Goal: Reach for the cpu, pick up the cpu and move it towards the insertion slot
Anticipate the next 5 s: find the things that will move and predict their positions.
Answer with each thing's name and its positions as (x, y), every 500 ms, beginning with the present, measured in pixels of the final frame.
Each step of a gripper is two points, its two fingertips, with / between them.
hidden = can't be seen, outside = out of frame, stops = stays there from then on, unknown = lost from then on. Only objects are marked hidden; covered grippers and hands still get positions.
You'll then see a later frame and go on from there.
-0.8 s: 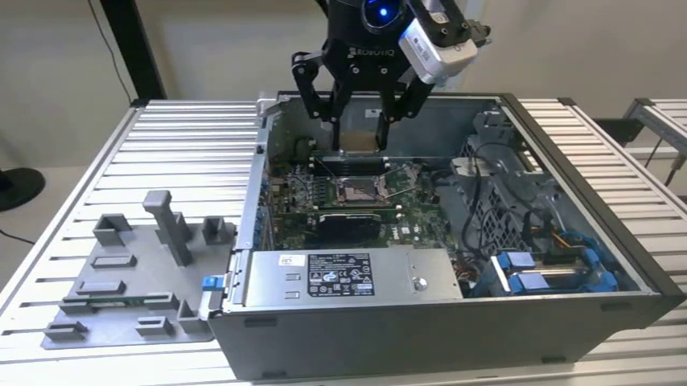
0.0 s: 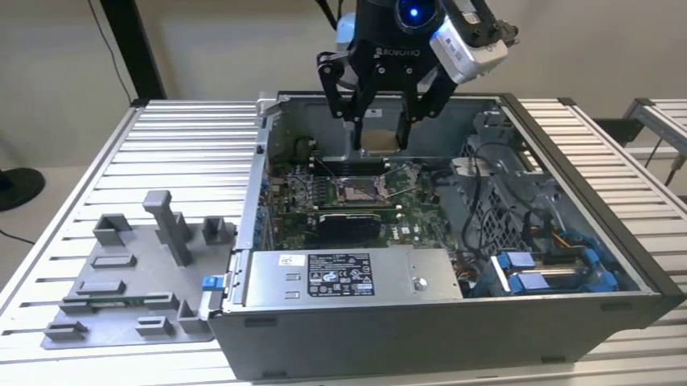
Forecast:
square metallic CPU: (379, 140) (391, 140) (402, 140) (410, 140) (418, 140) (427, 140) (430, 140) (428, 138) (421, 132) (413, 126) (405, 119)
gripper: (382, 155)/(382, 155) (394, 155)/(394, 155) (406, 155)/(406, 155) (417, 155)/(417, 155) (428, 155)/(428, 155) (433, 155)/(433, 155) (433, 155)/(433, 155) (431, 154)/(431, 154) (422, 148)/(422, 148) (414, 142)/(414, 142) (407, 135)/(407, 135)

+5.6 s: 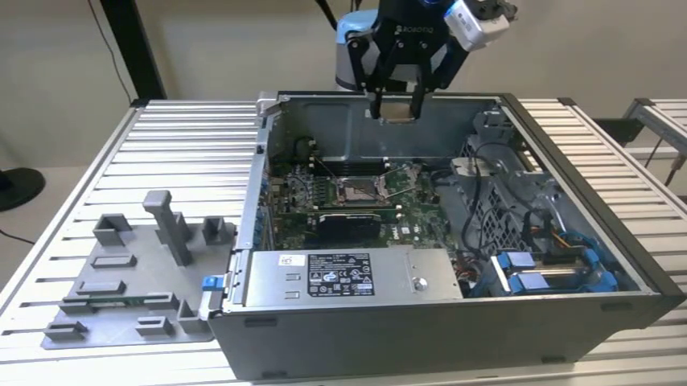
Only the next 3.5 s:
square metallic CPU: (395, 112) (391, 107) (387, 102) (382, 97) (379, 93) stops
gripper: (400, 125)/(400, 125) (392, 116)/(392, 116) (385, 108)/(385, 108) (383, 104)/(383, 104) (381, 100)/(381, 100) (379, 96)/(379, 96) stops

